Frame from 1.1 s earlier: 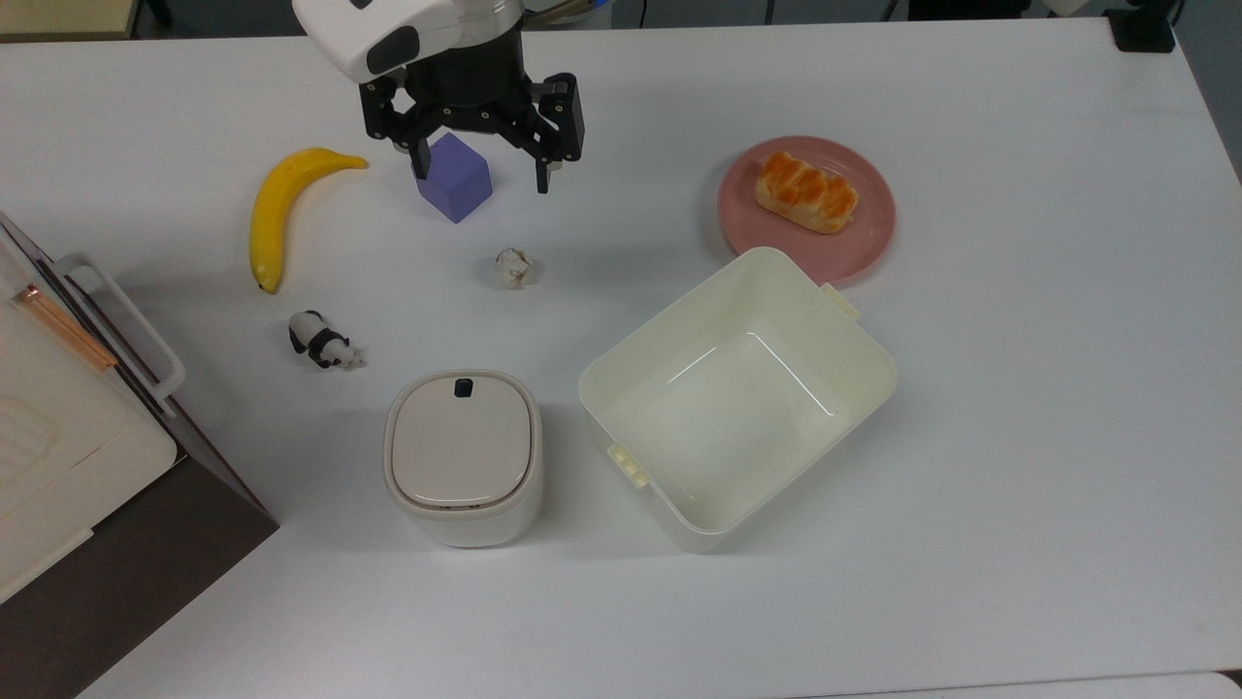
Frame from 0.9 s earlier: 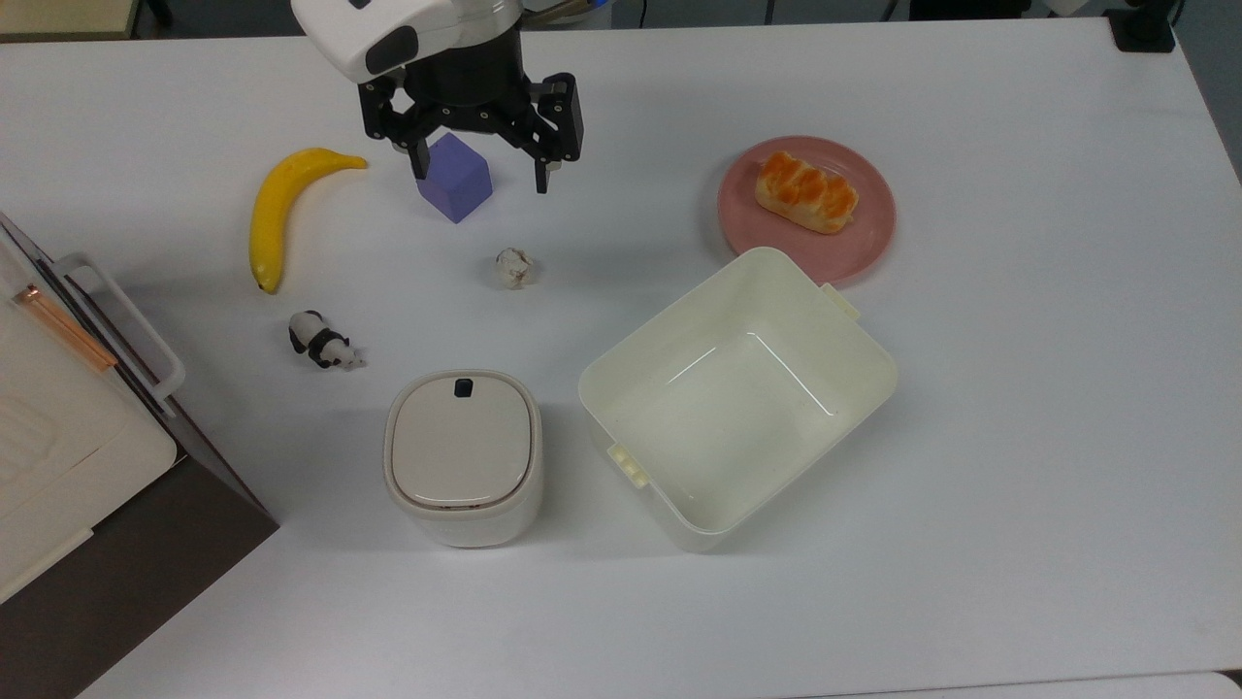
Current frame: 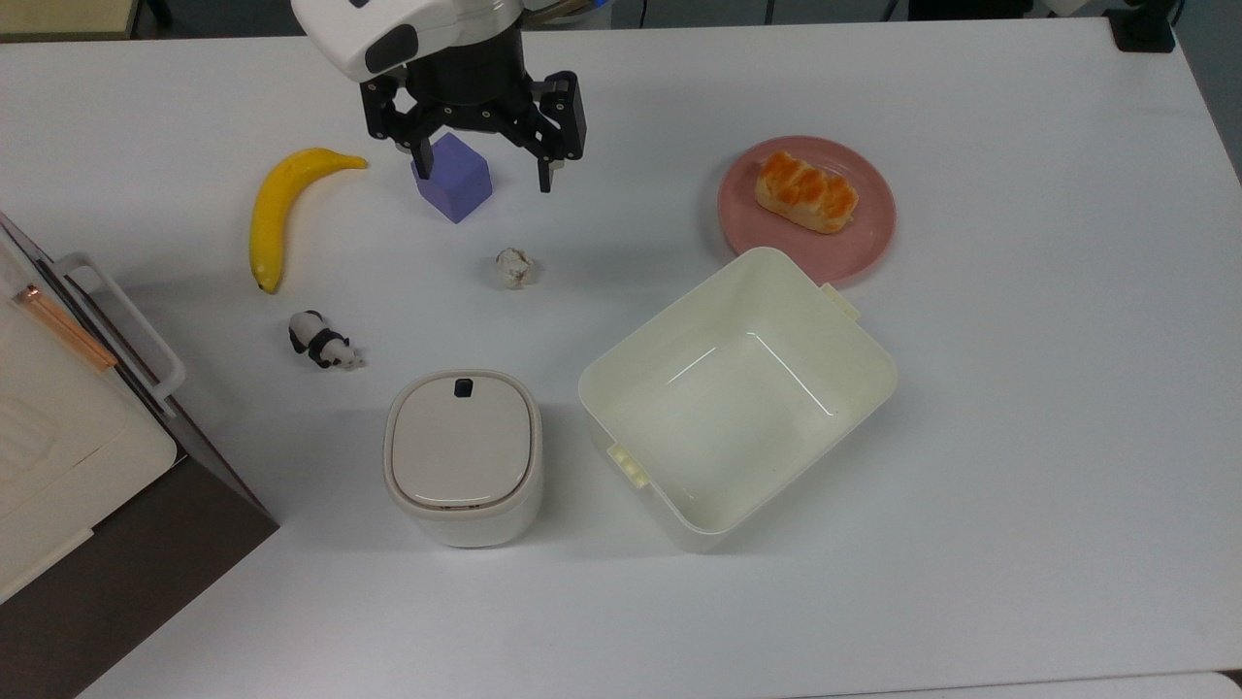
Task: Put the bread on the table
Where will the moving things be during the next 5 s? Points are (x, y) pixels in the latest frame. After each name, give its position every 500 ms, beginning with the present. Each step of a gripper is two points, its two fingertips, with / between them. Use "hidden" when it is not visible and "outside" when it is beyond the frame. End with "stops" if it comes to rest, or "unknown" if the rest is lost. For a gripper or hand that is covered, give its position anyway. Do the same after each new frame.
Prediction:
gripper: (431, 170)/(542, 181) (412, 169)/(523, 181) (413, 172)/(525, 178) (491, 148)/(598, 135) (610, 126)/(699, 92) (760, 139)/(817, 101) (789, 195)/(842, 164) (808, 189)/(853, 156) (794, 196)/(840, 164) (788, 199)/(815, 182) (795, 196)/(802, 191)

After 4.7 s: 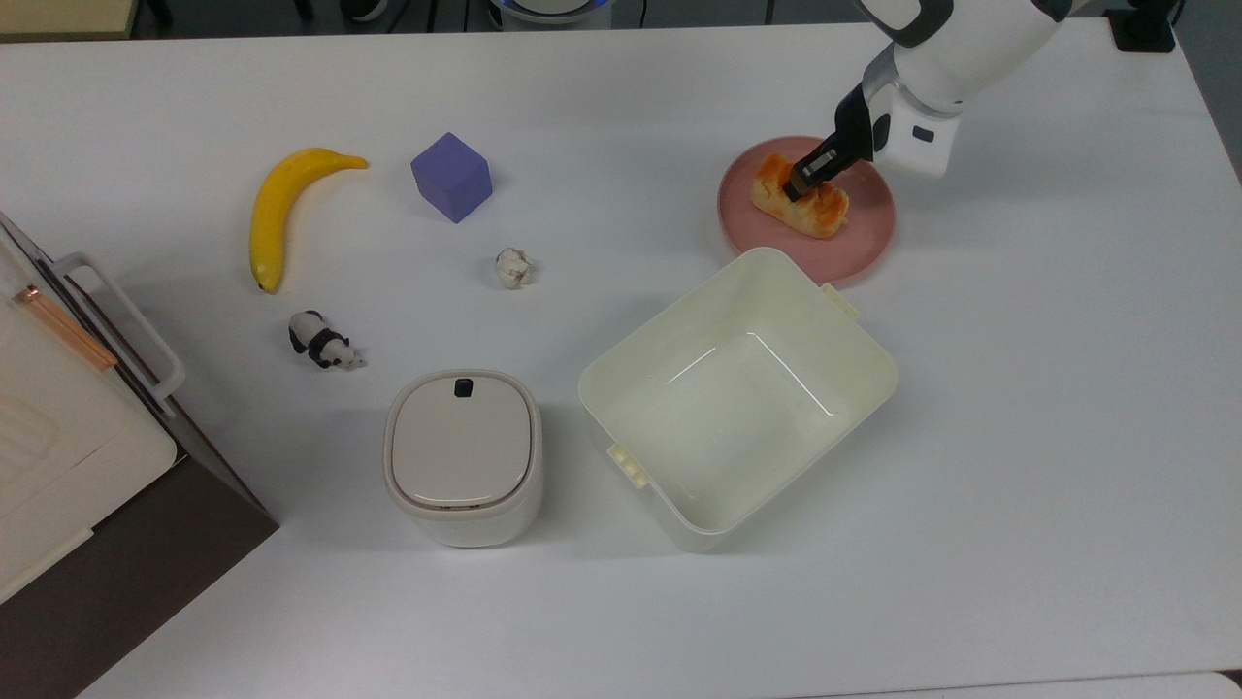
golden bread roll: (800, 196) (797, 159) (717, 125) (579, 210) (565, 278) (600, 267) (612, 260) stops
gripper: (795, 195)/(804, 189) (793, 183)/(801, 178) (728, 99)/(738, 92) (552, 197)/(566, 192) (558, 286)/(571, 281) (590, 269)/(605, 262) (582, 267)/(642, 234) (504, 217)/(598, 187) (457, 190)/(566, 187) (432, 190)/(544, 193) (432, 178)/(543, 181)

